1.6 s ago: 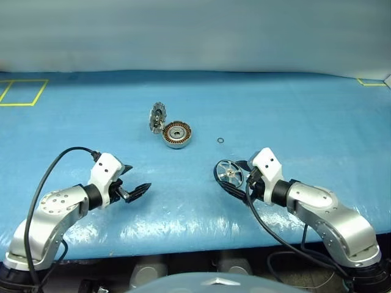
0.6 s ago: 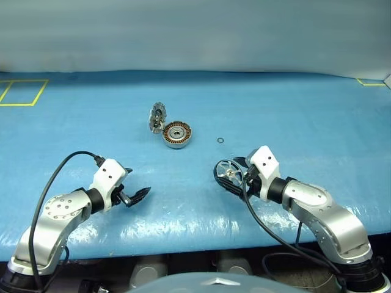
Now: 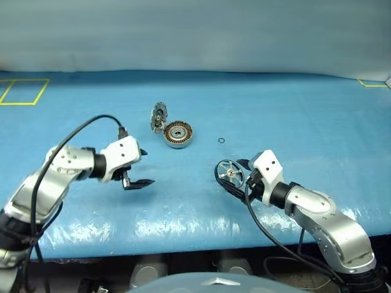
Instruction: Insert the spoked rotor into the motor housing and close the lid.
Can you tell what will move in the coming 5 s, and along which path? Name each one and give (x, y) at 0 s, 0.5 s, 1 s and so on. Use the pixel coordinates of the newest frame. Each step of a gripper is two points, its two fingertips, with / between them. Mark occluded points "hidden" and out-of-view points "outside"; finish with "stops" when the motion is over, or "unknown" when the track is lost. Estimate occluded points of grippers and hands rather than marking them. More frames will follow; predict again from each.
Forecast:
motor housing with copper coils: (177, 134) (177, 134) (177, 134) (177, 134) (177, 134) (177, 134) (176, 140) (175, 156) (179, 168) (184, 178) (184, 183)
round metal motor lid: (158, 118) (158, 118) (158, 118) hidden hidden hidden hidden (161, 132) (165, 142) (170, 152) (170, 156)
left gripper: (148, 154)/(155, 181) (158, 139)/(158, 162) (168, 127)/(162, 146) (175, 127)/(167, 147) (178, 126)/(169, 148) (181, 125)/(171, 148) (180, 130)/(173, 152) (180, 145)/(170, 168) (184, 155)/(173, 181) (189, 164)/(178, 192) (197, 163)/(190, 198)
right gripper: (219, 180)/(236, 161) (219, 180)/(238, 162) (220, 180)/(240, 164) (221, 182)/(240, 165) (221, 182)/(241, 166) (220, 183)/(242, 169) (220, 182)/(241, 167) (218, 179)/(239, 164) (216, 179)/(237, 166) (216, 179)/(237, 166) (222, 172)/(245, 160)

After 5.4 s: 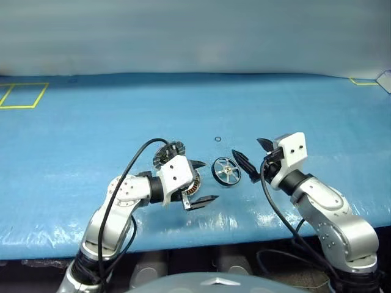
small black ring washer: (220, 140) (220, 140) hidden (214, 140) hidden hidden (186, 167) (178, 180) (180, 181) stops
left gripper: (206, 164)/(219, 196) (174, 171)/(192, 197) (166, 176)/(186, 199) (161, 181)/(181, 201) (160, 183)/(179, 203) (162, 178)/(180, 199) (158, 176)/(177, 198) (156, 179)/(176, 200) stops
right gripper: (232, 150)/(257, 139) (226, 131)/(241, 122) (212, 137)/(225, 133) (211, 141)/(219, 138) (213, 142)/(216, 140) (223, 123)/(225, 121) (185, 167)/(191, 160) (175, 180)/(179, 177) (179, 182)/(182, 179) (176, 185)/(185, 174) (181, 175)/(185, 167)

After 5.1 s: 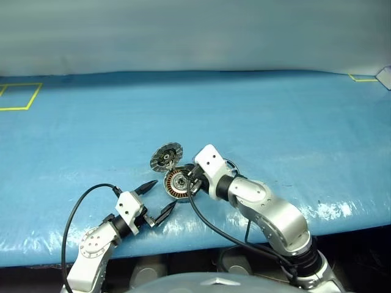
left gripper: (158, 180)/(177, 200) (158, 180)/(177, 200) (158, 183)/(177, 204) (158, 187)/(176, 208) (158, 190)/(176, 211) stops
right gripper: (182, 173)/(185, 165) (175, 180)/(178, 178) (177, 181)/(179, 179) (178, 181)/(180, 179) (179, 182)/(180, 180) (185, 173)/(186, 171) (210, 159)/(212, 156) (227, 168)/(232, 163) (226, 181)/(234, 169) (221, 180)/(230, 169) (218, 177)/(224, 168)

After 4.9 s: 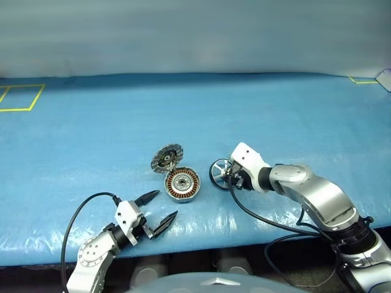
spoked rotor: (224, 175) (209, 170) (185, 178) (183, 180) (182, 182) (182, 183) (182, 183) (182, 183) (182, 183) (182, 183) hidden
left gripper: (160, 190)/(178, 211) (161, 190)/(178, 212) (159, 192)/(177, 213) (158, 190)/(176, 211) (156, 187)/(174, 208) (154, 187)/(173, 207) (151, 188)/(170, 208) (144, 183)/(163, 201) (143, 160)/(154, 171) (141, 137)/(145, 140) (155, 140)/(158, 142)
right gripper: (221, 178)/(227, 170) (206, 175)/(213, 163) (184, 184)/(191, 172) (182, 187)/(191, 171) (180, 191)/(193, 171) (181, 182)/(190, 167) (182, 180)/(187, 173) (184, 178)/(187, 176) (192, 178)/(194, 176) (199, 179)/(201, 177) (205, 182)/(207, 180)

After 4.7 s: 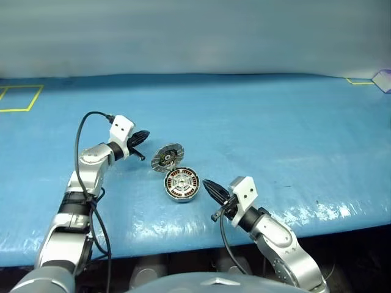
round metal motor lid: (167, 157) (173, 167) (178, 176) (183, 183) stops
left gripper: (147, 131)/(150, 132) (161, 147)/(163, 149) (175, 163)/(176, 166) (185, 176)/(186, 179) (179, 176)/(180, 178) (161, 177)/(163, 179) (159, 187)/(161, 189) (157, 189)/(159, 191) (156, 190)/(158, 192) (157, 189)/(159, 191) (159, 187)/(161, 189)
right gripper: (202, 181)/(204, 179) (207, 182)/(209, 180) (212, 183)/(214, 181) (212, 179)/(214, 177) (192, 163)/(198, 157) (168, 181)/(189, 162) (171, 188)/(188, 167) (171, 186)/(186, 167) (170, 185)/(184, 168) stops

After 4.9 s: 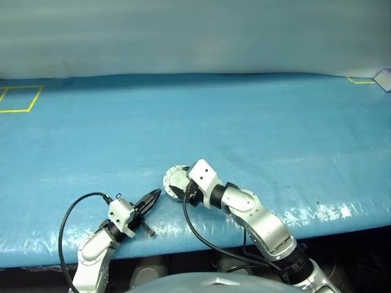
left gripper: (159, 189)/(161, 190) (159, 183)/(160, 185) (158, 177)/(160, 179) (159, 171)/(160, 174) (167, 169)/(168, 172) (171, 171)/(172, 173) (172, 171)/(172, 173) stops
right gripper: (169, 186)/(183, 168) (169, 186)/(182, 168) (168, 186)/(181, 168) (167, 186)/(181, 168) (167, 186)/(180, 169) (167, 186)/(180, 169) (173, 190)/(188, 173) (185, 195)/(203, 181) (188, 186)/(201, 186) (183, 191)/(186, 190) (189, 188)/(192, 187)

